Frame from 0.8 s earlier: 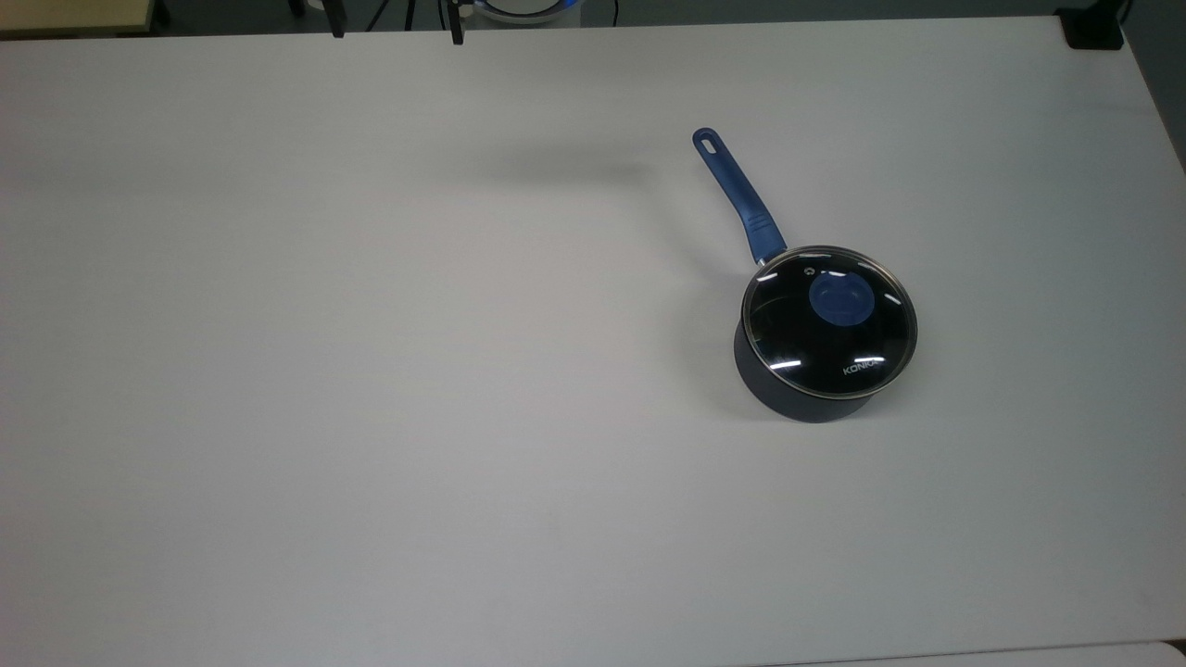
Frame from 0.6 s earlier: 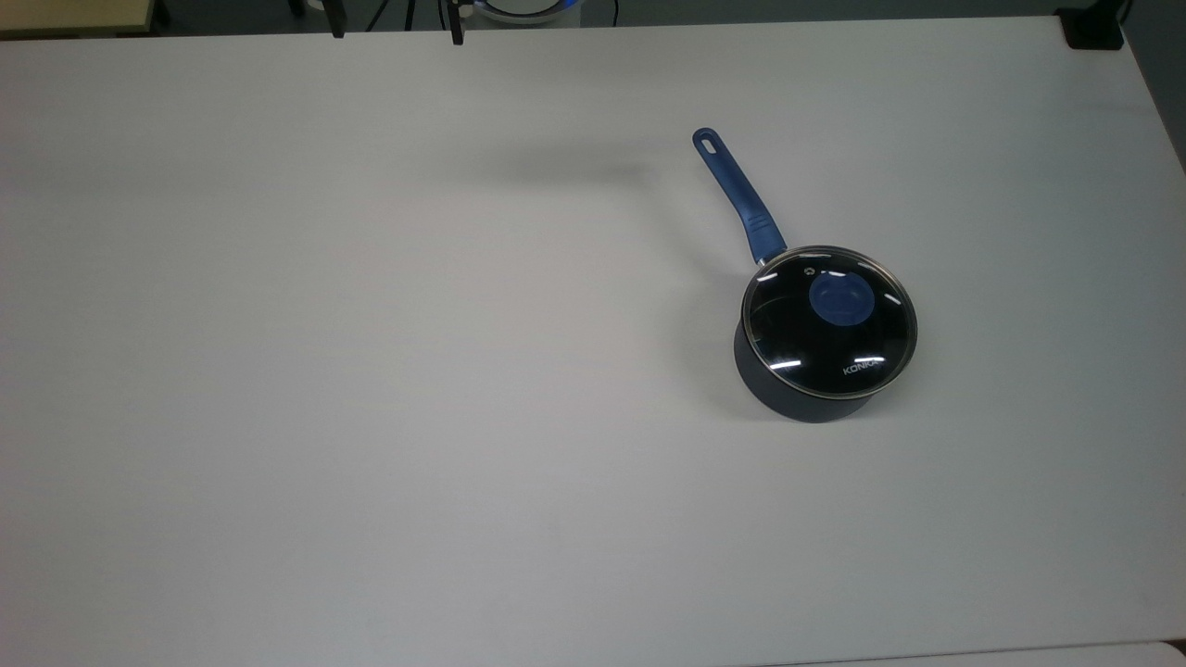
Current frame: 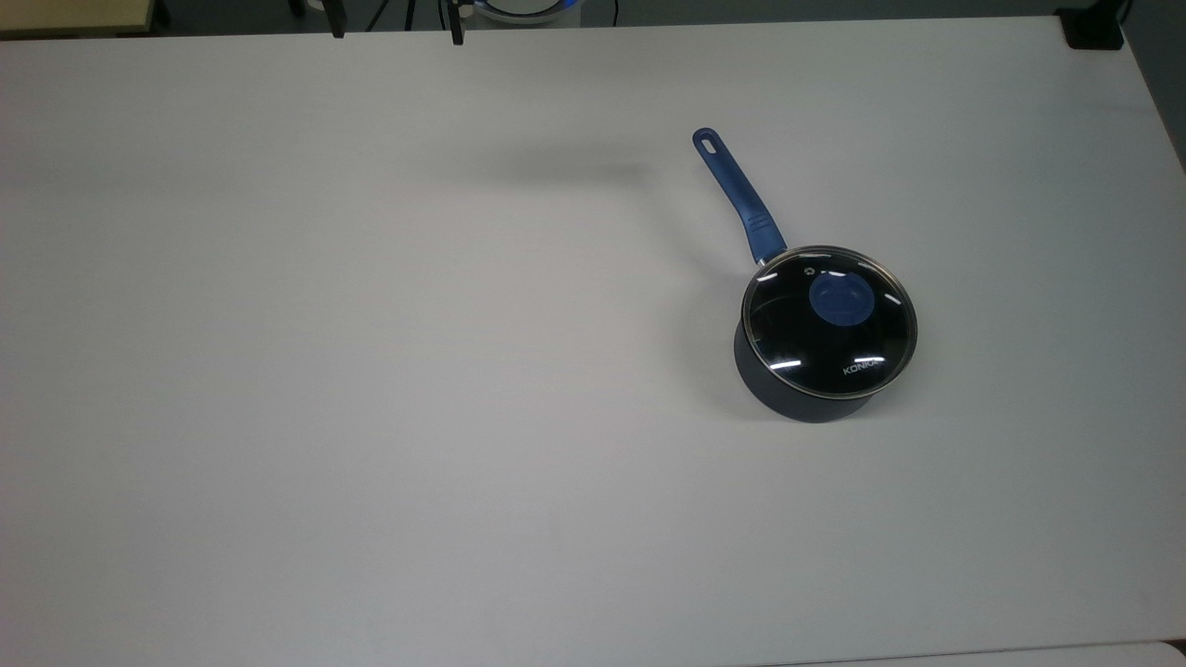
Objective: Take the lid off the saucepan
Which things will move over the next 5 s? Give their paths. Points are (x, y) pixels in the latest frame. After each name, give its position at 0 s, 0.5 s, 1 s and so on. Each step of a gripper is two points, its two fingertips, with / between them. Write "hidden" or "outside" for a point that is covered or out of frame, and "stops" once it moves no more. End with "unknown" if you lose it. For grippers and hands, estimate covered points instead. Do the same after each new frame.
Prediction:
glass lid with blue knob: (830, 321) (830, 321) (830, 321) (830, 321) (830, 321) (830, 321) (836, 323) (827, 314) (686, 238) (462, 183) (426, 236)
gripper: (346, 27)/(455, 35) (347, 29)/(456, 35) (420, 83)/(526, 72) (577, 142)/(677, 128) (765, 235)/(862, 250) (809, 286)/(901, 306) (812, 307)/(895, 326) (827, 314)/(886, 327) (709, 245)/(773, 255) (439, 181)/(497, 179) (405, 233)/(456, 230)

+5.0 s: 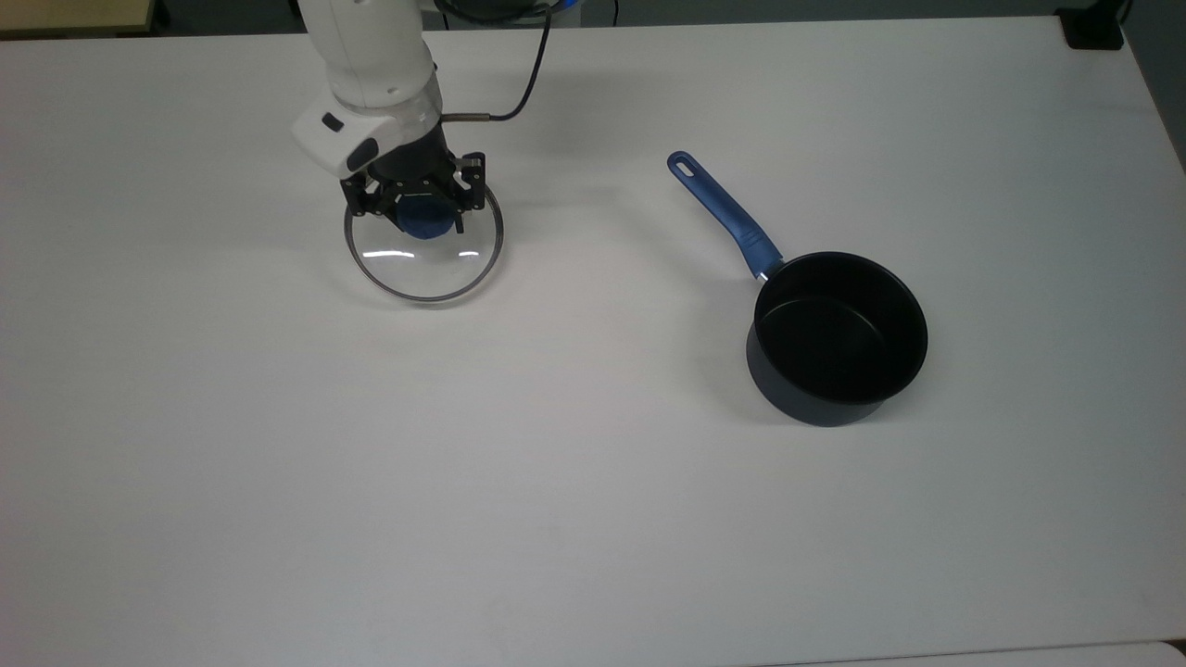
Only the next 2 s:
glass lid with blue knob: (424, 233) (439, 256) stops
gripper: (404, 231)/(455, 229) (398, 232)/(464, 229) (364, 186)/(454, 191) outside/(434, 9) (342, 7)/(448, 15)

